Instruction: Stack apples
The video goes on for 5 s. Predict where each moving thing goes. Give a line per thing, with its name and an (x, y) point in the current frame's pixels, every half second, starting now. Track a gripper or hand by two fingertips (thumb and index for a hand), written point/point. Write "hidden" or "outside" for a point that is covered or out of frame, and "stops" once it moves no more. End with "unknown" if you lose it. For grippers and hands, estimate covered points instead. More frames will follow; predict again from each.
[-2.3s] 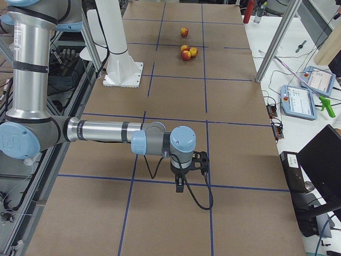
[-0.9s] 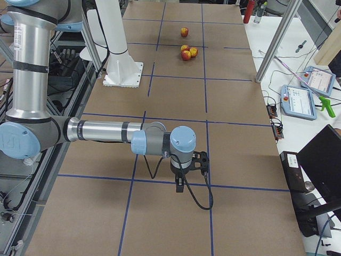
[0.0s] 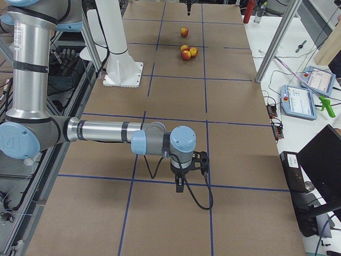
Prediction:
red-yellow apple: (184, 32) (184, 32) (184, 32) (184, 32) (184, 32) (184, 32) (184, 31) (184, 30) (185, 32) (185, 37) (185, 42)
right gripper: (189, 15)/(189, 13) (186, 24)/(186, 21) (184, 30)/(185, 27) (185, 31)/(185, 28) (186, 33)/(185, 29) (186, 33)/(185, 30) (186, 33)/(185, 30) (186, 31)/(185, 29) (187, 34)/(186, 31) (188, 38)/(186, 35) (189, 43)/(187, 40)

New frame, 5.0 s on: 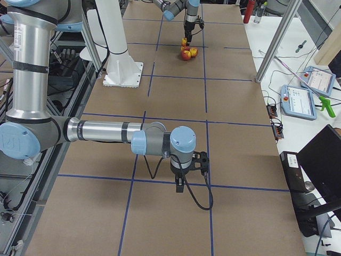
right gripper: (189, 43)/(187, 40) (189, 44)/(187, 41) (190, 45)/(188, 42) (190, 46)/(188, 43) (190, 46)/(189, 43) (191, 46)/(189, 43) (192, 44)/(190, 41) (193, 41)/(191, 38) (195, 37)/(193, 34) (196, 21)/(194, 19) (197, 10)/(196, 7)

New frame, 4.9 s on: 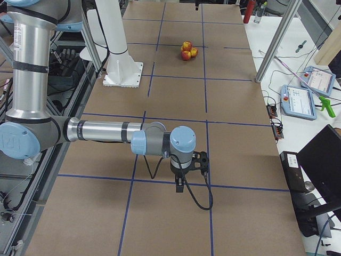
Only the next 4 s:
human hand: outside outside outside (333, 127)/(332, 123) (332, 118)/(331, 113) (332, 108)/(330, 103) (332, 106)/(328, 103) (332, 106)/(325, 104) (332, 106)/(323, 106)

